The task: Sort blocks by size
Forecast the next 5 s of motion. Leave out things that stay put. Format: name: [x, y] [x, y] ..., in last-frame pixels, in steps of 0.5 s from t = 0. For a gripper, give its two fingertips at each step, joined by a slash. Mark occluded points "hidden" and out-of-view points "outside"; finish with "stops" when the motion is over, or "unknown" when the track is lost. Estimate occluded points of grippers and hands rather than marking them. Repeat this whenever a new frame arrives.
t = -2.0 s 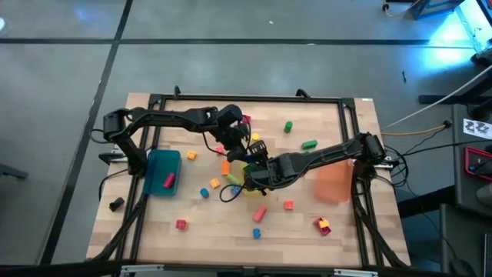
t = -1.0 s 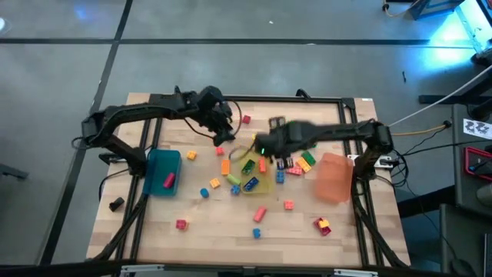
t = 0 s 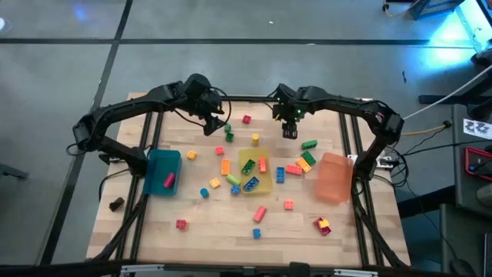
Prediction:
green cylinder block: hidden hidden hidden hidden hidden hidden [265, 112] [252, 120] [239, 129] stops
robot's left gripper: [223, 114]/[225, 124] [223, 120]/[225, 129] [222, 124]/[224, 133] [222, 124]/[225, 133] [222, 124]/[225, 133] [226, 120]/[229, 129] [233, 111]/[235, 121] [237, 113]/[239, 123] [241, 123]/[242, 134] [241, 126]/[241, 132] [235, 129]/[235, 134]
robot's right gripper: [284, 128]/[285, 119] [284, 124]/[287, 116] [284, 127]/[287, 119] [288, 126]/[291, 119] [290, 128]/[293, 121] [286, 127]/[288, 121] [266, 114]/[268, 109] [248, 122]/[249, 116] [242, 133]/[242, 127] [242, 131]/[242, 124] [245, 131]/[245, 121]

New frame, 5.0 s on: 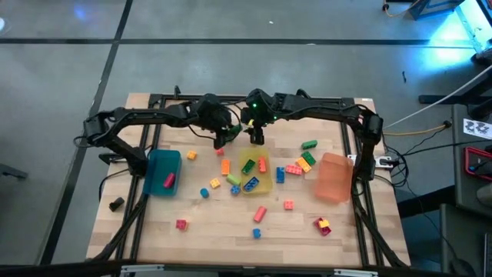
green cylinder block: [235, 129] hidden hidden hidden hidden hidden [166, 157] stops
long green brick: [309, 145] [309, 145] [309, 145] [309, 145] hidden hidden [309, 145] hidden [309, 145] hidden [269, 149]
red cylinder block: [169, 180] [169, 180] [169, 180] [167, 180] [158, 178] stops
robot's left gripper: [235, 129]/[235, 134] [193, 147]/[195, 151] [162, 162]/[167, 165] [162, 161]/[169, 166] [168, 160]/[174, 165] [183, 156]/[188, 162] [193, 153]/[197, 158] [197, 151]/[201, 157] [200, 147]/[204, 153] [204, 143]/[207, 150] [203, 140]/[206, 147]
robot's right gripper: [245, 131]/[245, 121] [270, 132]/[270, 123] [278, 128]/[279, 119] [289, 132]/[290, 123] [306, 142]/[308, 134] [309, 145]/[310, 136] [308, 148]/[308, 139] [307, 147]/[308, 138] [305, 143]/[305, 139] [290, 134]/[291, 129] [267, 153]/[266, 148]

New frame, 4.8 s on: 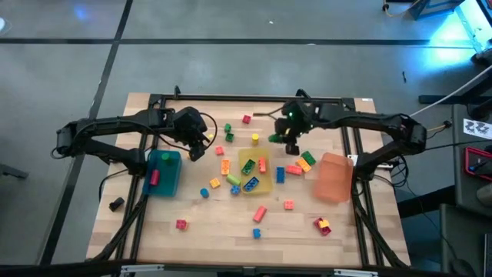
long green brick: [277, 138] [260, 164] [260, 181] stops
robot's left gripper: [203, 140]/[206, 147] [203, 138]/[206, 146] [201, 140]/[204, 148] [192, 148]/[197, 155] [189, 152]/[195, 158] [188, 150]/[194, 156] [185, 151]/[191, 156] [185, 151]/[192, 156] [185, 151]/[192, 155] [187, 153]/[192, 156] [223, 151]/[227, 153]
robot's right gripper: [275, 143]/[275, 138] [258, 166]/[256, 160] [256, 162]/[255, 155] [261, 162]/[260, 155] [263, 163]/[261, 156] [263, 163]/[261, 156] [263, 163]/[261, 156] [263, 163]/[261, 156] [264, 163]/[263, 156] [273, 157]/[272, 150] [292, 141]/[293, 134]

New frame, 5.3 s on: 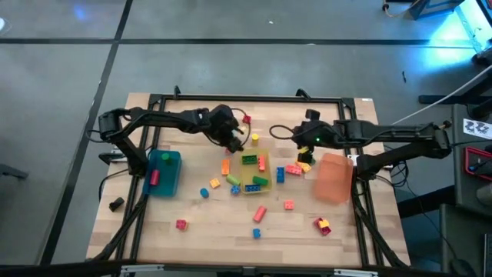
robot's left gripper: [241, 147]/[243, 149] [262, 132]/[263, 136] [263, 130]/[264, 134] [263, 130]/[264, 134] [264, 133]/[264, 136] [265, 134]/[265, 138] [264, 135]/[264, 141] [255, 130]/[256, 136] [252, 121]/[254, 128] [250, 115]/[253, 122] [230, 112]/[236, 118]
robot's right gripper: [290, 138]/[292, 131] [269, 135]/[271, 127] [269, 135]/[271, 127] [267, 140]/[270, 125] [260, 142]/[262, 126] [260, 140]/[262, 129] [263, 140]/[264, 132] [283, 147]/[284, 139] [323, 172]/[325, 165] [327, 172]/[330, 166] [326, 172]/[331, 163]

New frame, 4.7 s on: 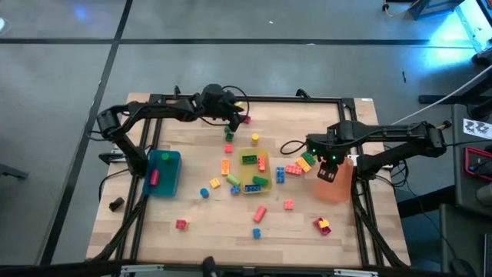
small green brick: [228, 128] hidden hidden hidden hidden hidden hidden [273, 109] stops
robot's left gripper: [244, 111]/[247, 117] [227, 115]/[233, 120] [226, 120]/[232, 125] [224, 124]/[231, 129] [225, 126]/[228, 129] [237, 121]/[240, 123] [265, 112]/[266, 114] [274, 107]/[273, 108] [275, 103]/[274, 105] [277, 109]/[276, 112] [277, 109]/[276, 112]
robot's right gripper: [327, 171]/[330, 165] [326, 172]/[331, 162] [323, 172]/[329, 161] [320, 172]/[326, 161] [316, 171]/[322, 160] [287, 150]/[293, 138] [281, 131]/[288, 118] [274, 118]/[281, 104] [271, 111]/[280, 98] [268, 112]/[277, 99] [270, 111]/[274, 104]

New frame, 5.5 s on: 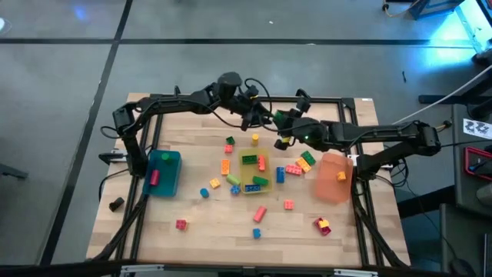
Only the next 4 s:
small green brick: [278, 116] hidden hidden hidden hidden hidden hidden hidden [331, 182]
robot's left gripper: [272, 117]/[271, 123] [263, 122]/[263, 129] stops
robot's right gripper: [274, 119]/[279, 111] [309, 159]/[313, 152] [330, 178]/[335, 170] [332, 184]/[337, 176] [330, 184]/[335, 176] [334, 185]/[341, 175] [332, 198]/[338, 186] [324, 221]/[325, 208] [326, 229]/[326, 215]

